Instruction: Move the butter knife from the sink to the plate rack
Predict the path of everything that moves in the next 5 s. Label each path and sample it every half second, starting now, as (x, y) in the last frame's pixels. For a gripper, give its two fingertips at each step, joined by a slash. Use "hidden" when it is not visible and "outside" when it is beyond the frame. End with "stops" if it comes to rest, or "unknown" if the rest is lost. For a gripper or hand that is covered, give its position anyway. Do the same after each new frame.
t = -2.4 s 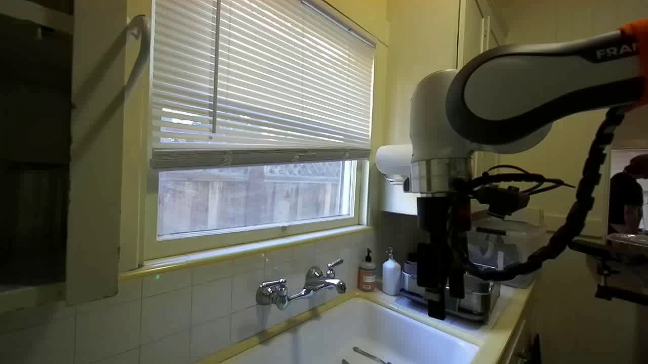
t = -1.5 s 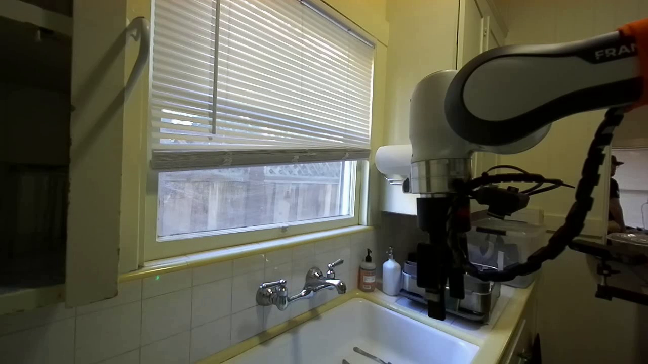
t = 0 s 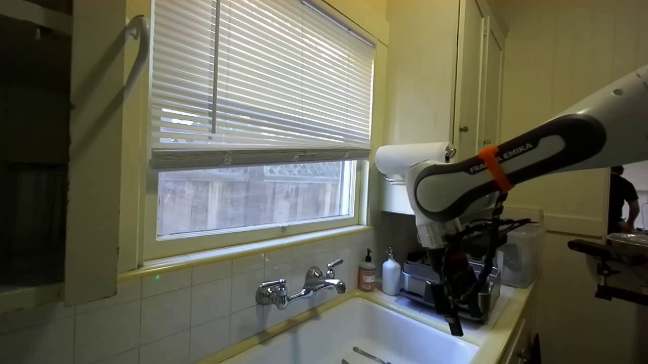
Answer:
gripper: (477, 317)/(460, 334) (471, 316)/(454, 331) (447, 319)/(427, 331) (420, 321)/(405, 334) (416, 320)/(400, 333) (378, 339)/(358, 349) outside outside outside outside outside

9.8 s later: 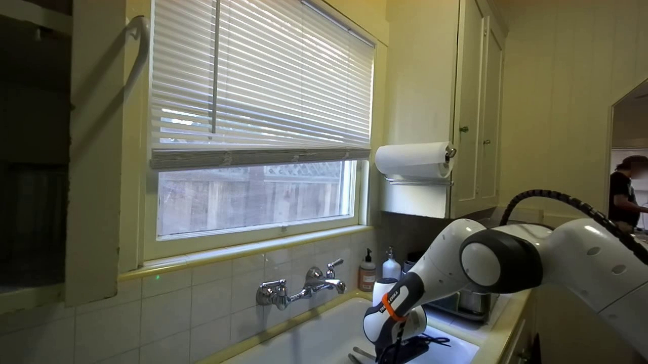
silver butter knife: hidden (369, 347) (368, 335) (369, 316) (401, 286) (419, 270) (420, 266) (422, 253) (423, 240) (427, 233) (433, 236)
gripper: outside outside (372, 349)/(369, 349) (366, 324)/(364, 323) (397, 290)/(394, 288) (418, 278)/(416, 276) (418, 274)/(417, 272) (420, 245)/(419, 243) (411, 218)/(412, 216) (415, 223)/(415, 222) (429, 230)/(430, 229)

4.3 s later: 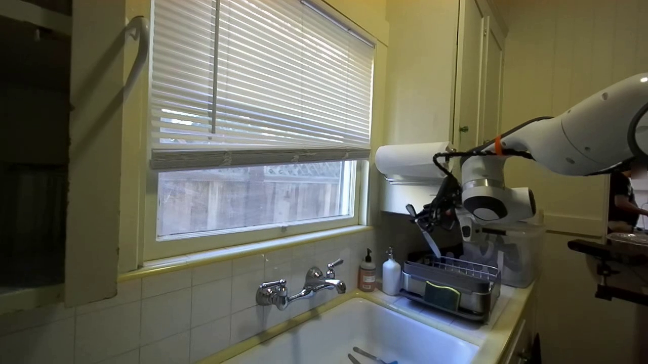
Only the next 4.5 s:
silver butter knife: (424, 232) (431, 235) (438, 239) (443, 242) (442, 246) (447, 249) (460, 254) (461, 257) (456, 261) (452, 264)
gripper: (411, 222)/(412, 221) (426, 226)/(427, 224) (428, 231)/(429, 229) (432, 232)/(433, 231) (431, 237)/(432, 236) (435, 241)/(436, 240) (450, 246)/(451, 245) (450, 251)/(454, 248) (449, 256)/(457, 246) (444, 276)/(443, 258)

